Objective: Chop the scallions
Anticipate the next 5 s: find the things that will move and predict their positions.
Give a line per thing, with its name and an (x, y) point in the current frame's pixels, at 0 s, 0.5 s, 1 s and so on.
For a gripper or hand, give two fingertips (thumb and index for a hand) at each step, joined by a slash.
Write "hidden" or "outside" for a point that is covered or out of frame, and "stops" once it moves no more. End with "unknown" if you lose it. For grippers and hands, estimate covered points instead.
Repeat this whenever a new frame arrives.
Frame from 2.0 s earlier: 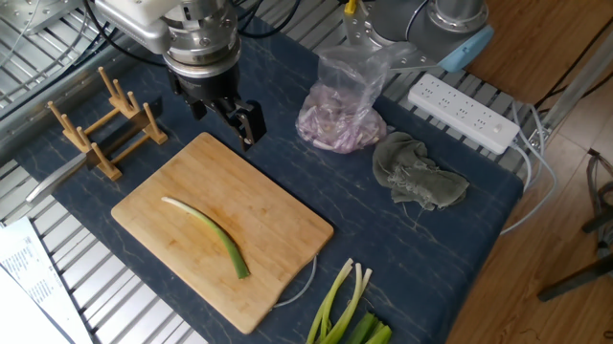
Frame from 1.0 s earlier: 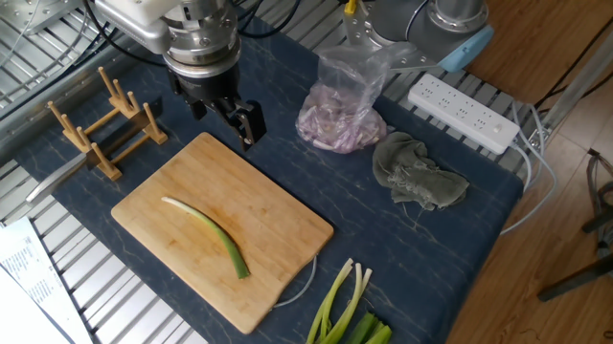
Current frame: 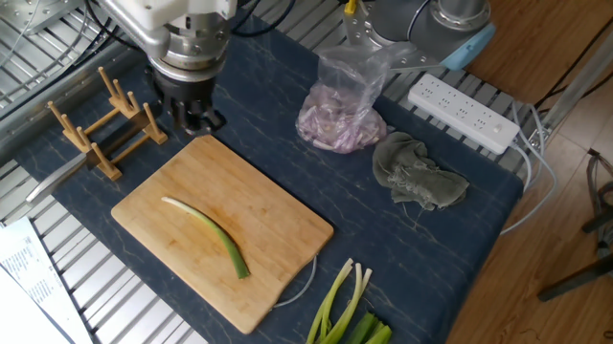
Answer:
gripper: (191, 131)/(183, 123) (168, 123)/(167, 123) (129, 125)/(127, 123) (104, 137)/(92, 125) (104, 142)/(89, 130) (110, 137)/(96, 126) (118, 139)/(105, 129) (120, 144)/(108, 134) (115, 141)/(103, 132) (114, 142)/(102, 133) (115, 145)/(106, 137)

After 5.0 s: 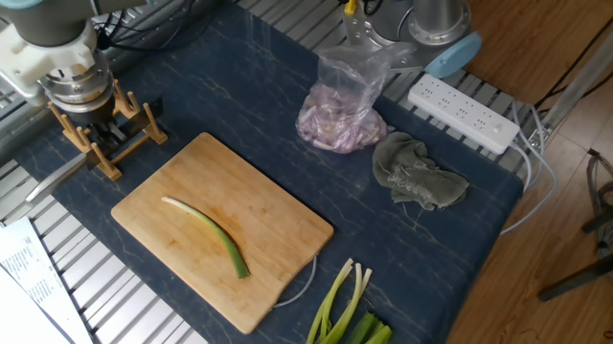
steel cleaver: (102, 146) (102, 146) (103, 142) (73, 126) (87, 136) (101, 158) (114, 181) (129, 192) (136, 201) (138, 204) (140, 206)
gripper: (116, 146)/(106, 137) (115, 146)/(107, 139) (111, 140)/(111, 139) (86, 121)/(85, 120) (98, 126)/(97, 126) (106, 157)/(105, 156) (118, 175)/(118, 175) (135, 181)/(134, 181) (142, 195)/(141, 194) (142, 202)/(141, 202) (146, 202)/(145, 202)

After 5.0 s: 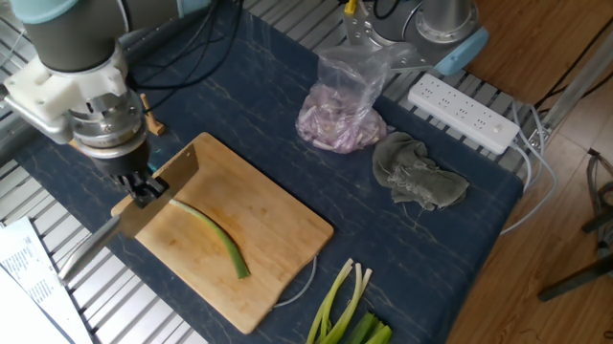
steel cleaver: (140, 206) (156, 204) (172, 208) (154, 201) (146, 198) (145, 199) (148, 201) (152, 203) stops
gripper: (145, 202)/(144, 202) (162, 201)/(162, 200) (177, 203)/(177, 203) (159, 193)/(158, 192) (153, 190)/(153, 189) (152, 190)/(151, 190) (154, 194)/(154, 194) stops

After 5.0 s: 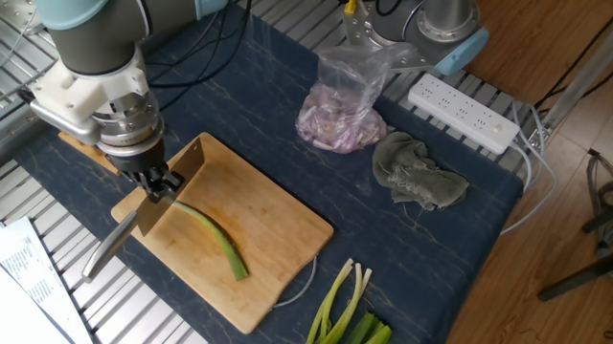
steel cleaver: (153, 203) (154, 198) (157, 196) (157, 191) (156, 189) (156, 193) (157, 195) (154, 202) (148, 207) (151, 196) (163, 194)
gripper: (159, 196)/(158, 196) (160, 192)/(160, 192) (164, 188)/(164, 188) (165, 183)/(165, 183) (164, 182)/(163, 182) (164, 186)/(163, 186) (161, 192)/(161, 191) (155, 202)/(154, 201) (154, 197)/(153, 196) (161, 187)/(160, 187) (170, 187)/(170, 187)

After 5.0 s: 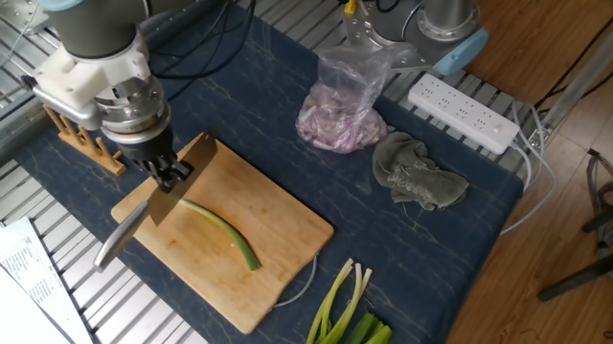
steel cleaver: (163, 194) (166, 194) (165, 196) (165, 199) (165, 201) (165, 202) (165, 204) (169, 203) (171, 203) stops
gripper: (170, 187)/(169, 187) (173, 187)/(172, 186) (172, 189)/(171, 189) (169, 199)/(168, 199) (157, 207)/(156, 207) (161, 207)/(161, 207) (170, 200)/(169, 200) (176, 198)/(175, 198) (178, 198)/(177, 198) (177, 202)/(176, 202) (172, 211)/(172, 210)

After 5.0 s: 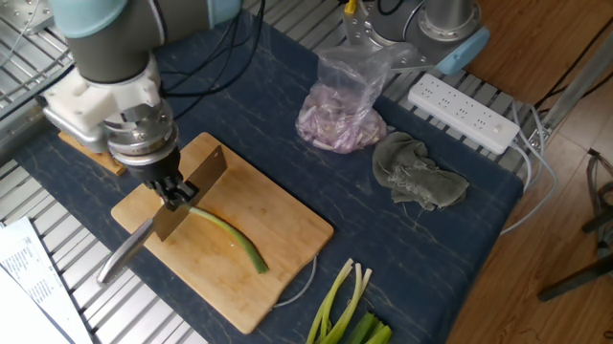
steel cleaver: (171, 207) (162, 214) (161, 208) (170, 205) (177, 205) (180, 208) (179, 212) (172, 217) (170, 220) (175, 216) (177, 214)
single curved scallion: (233, 234) (237, 237) (237, 237) (237, 237) (237, 237) (237, 238) (239, 240) (242, 242) stops
small scallion slice: hidden hidden (188, 209) (188, 209) hidden hidden hidden hidden (198, 216) hidden hidden
human hand on the left: outside outside outside outside outside outside outside outside (432, 252)/(407, 240) (455, 258)/(429, 248) (464, 260)/(438, 251)
human hand on the right: outside outside outside outside outside outside outside outside (415, 240)/(404, 232) (386, 153)/(394, 125) (374, 118)/(390, 82)
gripper: (173, 210)/(173, 210) (167, 210)/(167, 209) (167, 205)/(166, 205) (173, 200)/(173, 199) (183, 199)/(183, 198) (188, 201)/(188, 201) (187, 206)/(186, 206) (182, 215)/(181, 215) (175, 216)/(174, 215) (180, 213)/(179, 212) (186, 208)/(186, 208)

